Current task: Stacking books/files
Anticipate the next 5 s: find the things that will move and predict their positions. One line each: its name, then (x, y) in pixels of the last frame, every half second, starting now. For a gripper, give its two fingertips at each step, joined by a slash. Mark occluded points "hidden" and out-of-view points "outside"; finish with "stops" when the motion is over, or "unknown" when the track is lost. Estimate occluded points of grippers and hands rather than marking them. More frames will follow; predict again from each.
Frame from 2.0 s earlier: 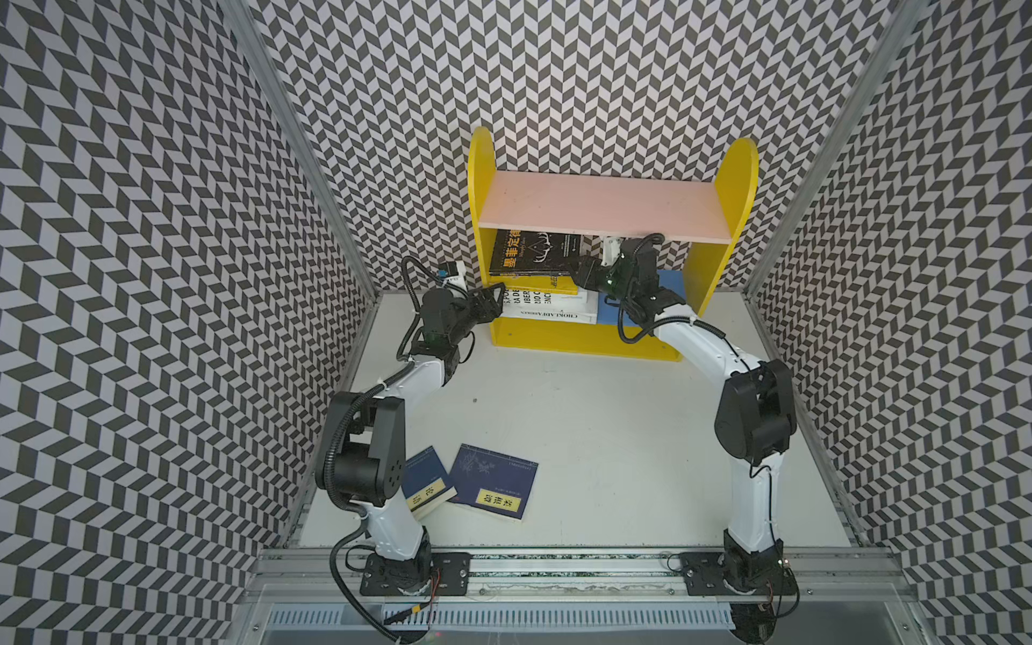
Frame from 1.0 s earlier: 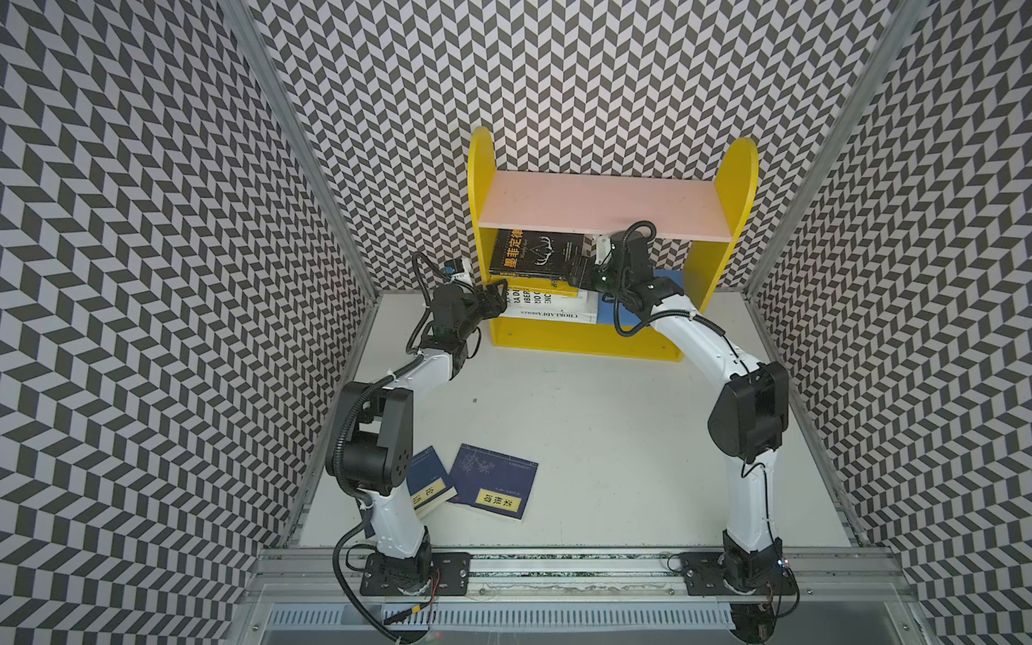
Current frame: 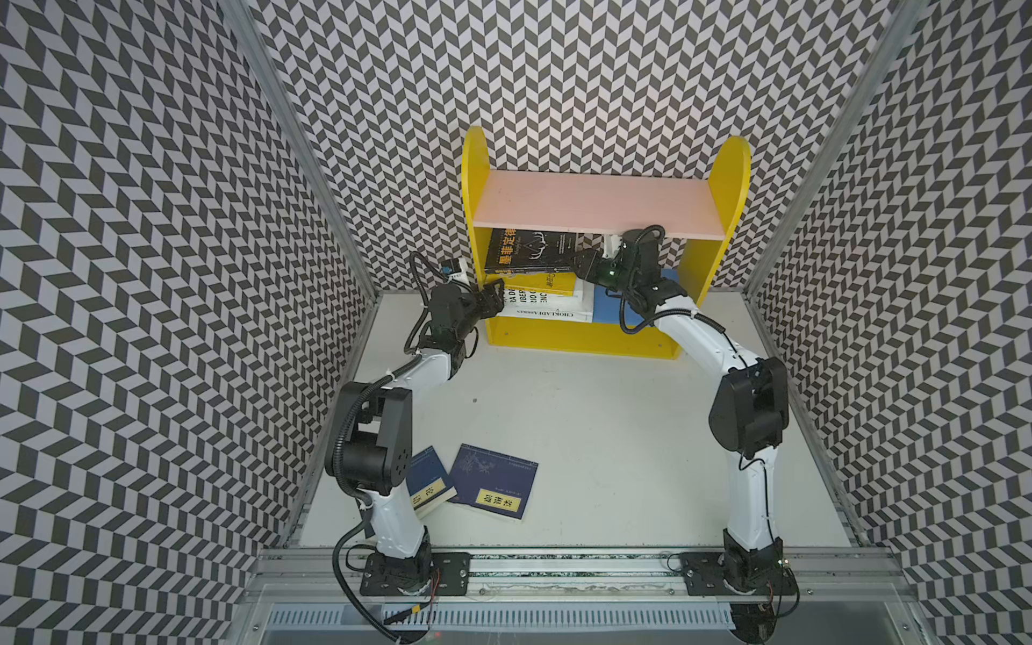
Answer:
black book with orange title: (532, 250) (525, 252) (517, 253) (510, 255) (511, 256) (513, 257) (515, 262) (519, 272) (525, 281) stops
yellow bookshelf with pink top: (597, 250) (589, 249) (582, 248) stops
robot's left gripper: (484, 286)/(505, 281) (479, 288)/(499, 280) (523, 291)/(535, 280) (518, 290)/(525, 274) (517, 281)/(521, 264) (517, 277)/(519, 267) (519, 278)/(520, 271) (522, 292)/(524, 285) (527, 301)/(531, 296) stops
robot's right gripper: (563, 257)/(570, 260) (559, 256)/(564, 258) (546, 264)/(550, 267) (539, 268)/(544, 270) (539, 268)/(544, 271) (539, 272)/(544, 274) (544, 277)/(552, 280) (585, 280)/(594, 282) (569, 315)/(573, 324) (561, 300)/(565, 311) (558, 300)/(559, 306)

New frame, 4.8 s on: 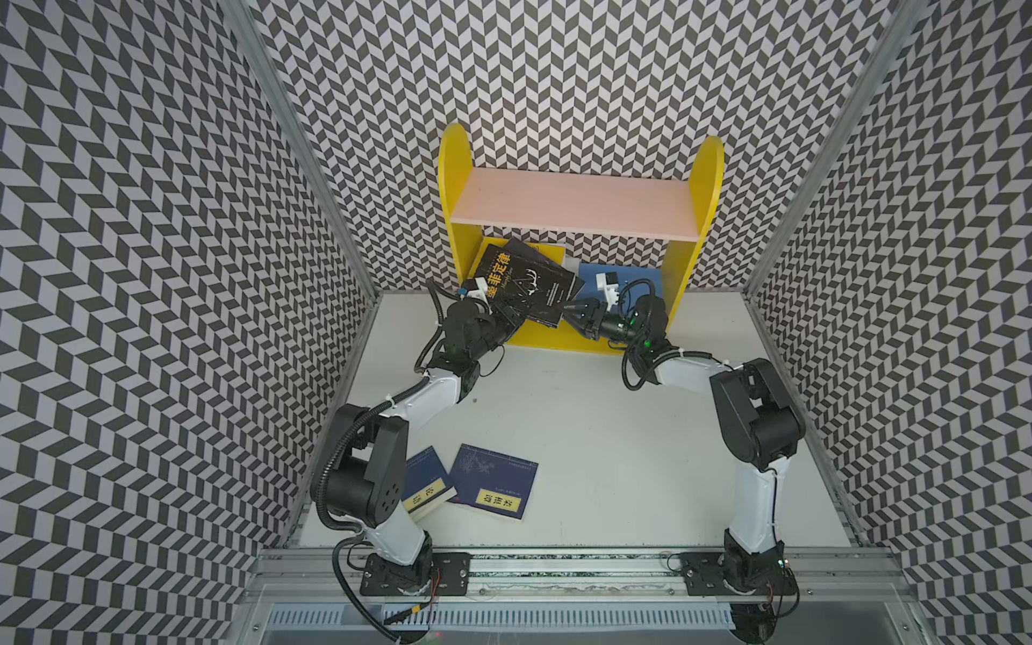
robot's left gripper: (527, 304)/(531, 299) (523, 305)/(533, 296) (499, 303)/(515, 293) (501, 286)/(513, 279) (499, 293)/(514, 284) (487, 293)/(517, 280) (469, 315)/(491, 298) (497, 300)/(506, 284) (505, 299)/(513, 285) (517, 297)/(521, 290) (520, 289)/(521, 284)
robot's right gripper: (558, 304)/(561, 312) (559, 300)/(559, 305) (561, 297)/(561, 302) (561, 294)/(561, 300) (561, 293)/(561, 300) (562, 294)/(562, 299) (564, 292)/(563, 297) (564, 291)/(563, 297) (565, 290)/(564, 295) (565, 289)/(564, 295) (569, 278)/(566, 288)

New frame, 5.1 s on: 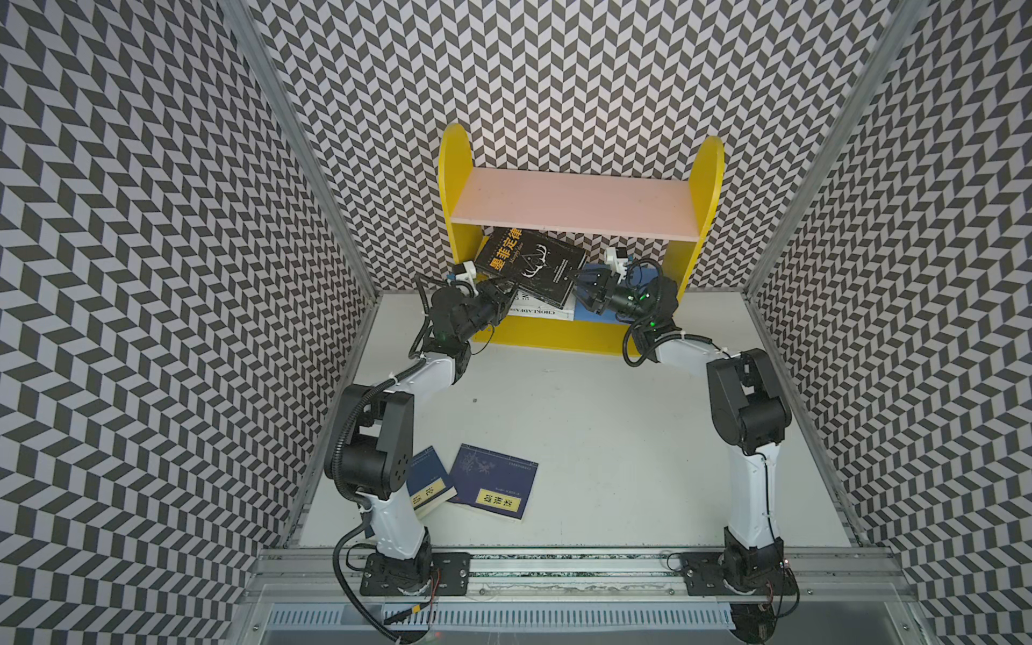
robot's left gripper: (521, 282)/(522, 276) (522, 268)/(523, 262) (516, 269)/(517, 263) (509, 268)/(510, 262) (507, 274)/(510, 263) (501, 278)/(507, 257) (495, 280)/(507, 258) (455, 269)/(475, 256) (469, 283)/(490, 271) stops
robot's right gripper: (571, 271)/(567, 282) (574, 255)/(569, 273) (566, 258)/(571, 272) (551, 259)/(560, 271) (548, 259)/(558, 271) stops

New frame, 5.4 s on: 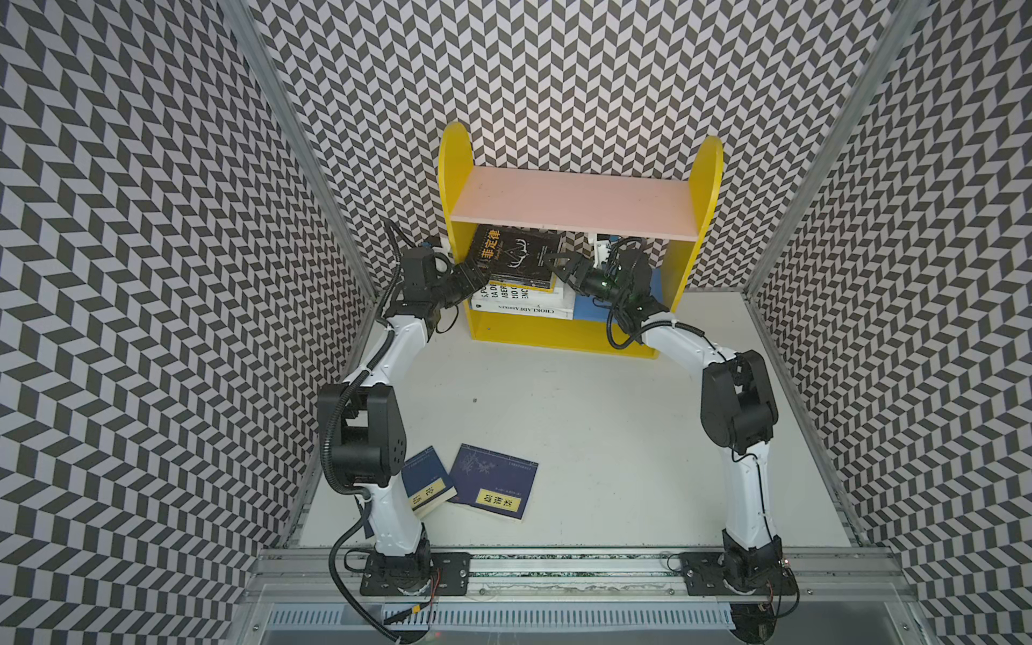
purple-blue book with yellow label: (492, 481) (492, 481) (492, 481) (492, 479) (492, 474) (491, 451) (490, 431) (496, 424) (520, 411) stops
robot's left gripper: (475, 279)/(494, 265) (482, 327)/(505, 315) (480, 417)/(512, 399) (474, 512)/(509, 488) (493, 513)/(524, 489) (528, 406)/(559, 400) (451, 437)/(484, 416) (459, 453)/(490, 432) (521, 437)/(552, 435) (488, 411)/(518, 402) (494, 413)/(522, 405)
robot's right gripper: (545, 257)/(557, 267) (559, 276)/(576, 282) (552, 372)/(578, 366) (544, 416)/(570, 405) (545, 422)/(571, 411) (571, 398)/(597, 396) (537, 391)/(562, 385) (516, 412)/(540, 404) (519, 371)/(541, 368) (554, 376)/(578, 378) (542, 404)/(559, 405)

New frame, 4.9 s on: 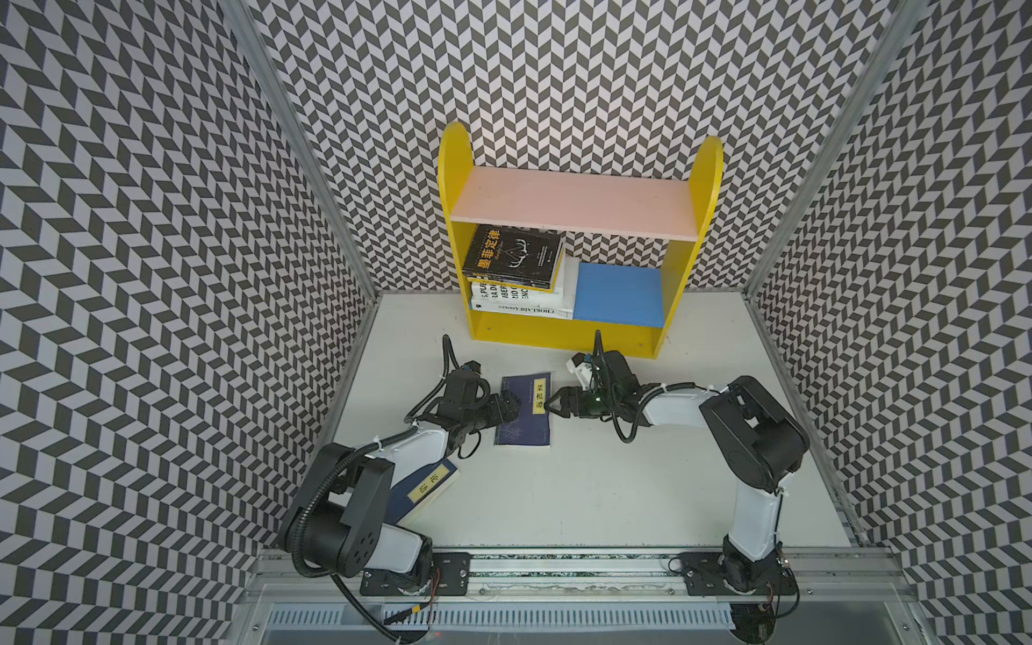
purple-blue book with yellow label: (524, 410) (527, 410) (531, 406) (530, 406) (518, 384) (487, 321) (479, 293) (485, 286) (522, 279) (538, 273) (536, 256)
robot's left gripper: (492, 411)/(521, 402) (504, 413)/(531, 405) (526, 417)/(543, 406) (524, 418)/(529, 413) (519, 402)/(520, 402) (488, 335)/(489, 335) (478, 308)/(479, 308) (483, 301)/(484, 301) (518, 300)/(519, 300) (532, 291)/(533, 292) (533, 278)/(534, 279)
robot's right gripper: (546, 406)/(565, 407) (543, 400)/(551, 399) (538, 396)/(545, 395) (536, 396)/(545, 395) (547, 390)/(561, 386) (563, 406)/(562, 392) (600, 416)/(582, 396) (588, 348)/(605, 335) (567, 323)/(575, 313) stops

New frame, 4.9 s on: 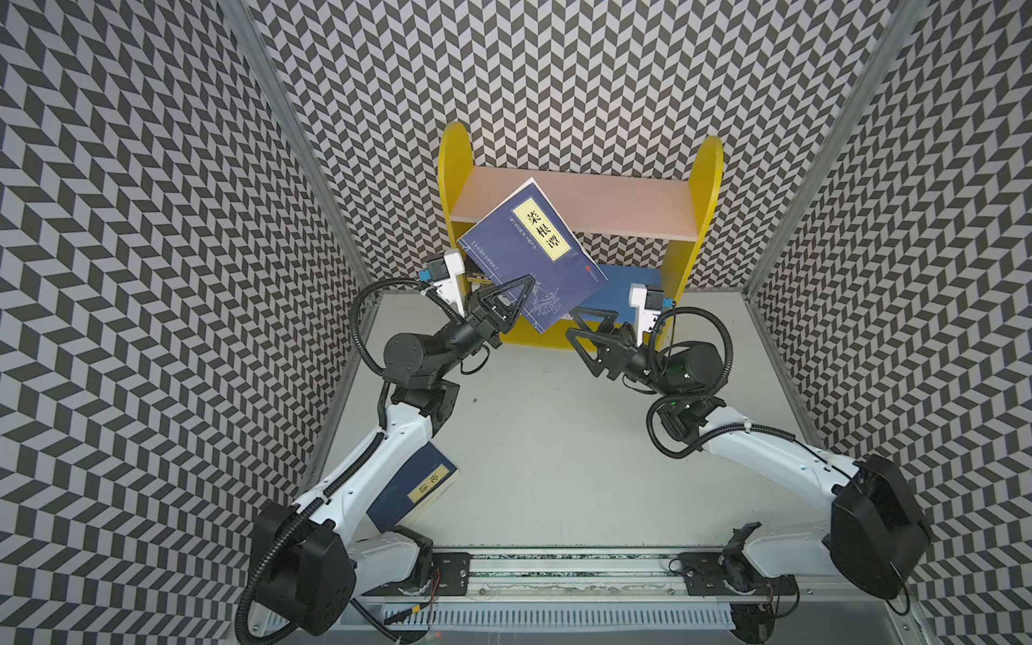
purple-blue book with yellow label: (534, 255) (548, 263) (561, 266) (567, 273) (559, 283) (537, 291) (520, 277) (515, 259) (514, 260) (512, 257) (511, 250)
robot's left gripper: (532, 277)/(532, 278) (546, 285)/(547, 286) (544, 281)/(552, 295) (538, 272)/(549, 281) (543, 282)/(544, 283) (520, 298)/(520, 297) (502, 277)/(503, 276) (504, 261)/(504, 260) (504, 268)/(504, 267) (501, 260)/(502, 259) (500, 261)/(504, 251)
robot's right gripper: (567, 331)/(570, 312) (566, 300)/(568, 290) (573, 292)/(574, 290) (590, 298)/(589, 297) (585, 302)/(584, 301) (576, 300)/(581, 300) (554, 296)/(561, 299) (543, 289)/(550, 292) (543, 293)/(546, 295) (544, 284)/(545, 285) (546, 269)/(547, 270)

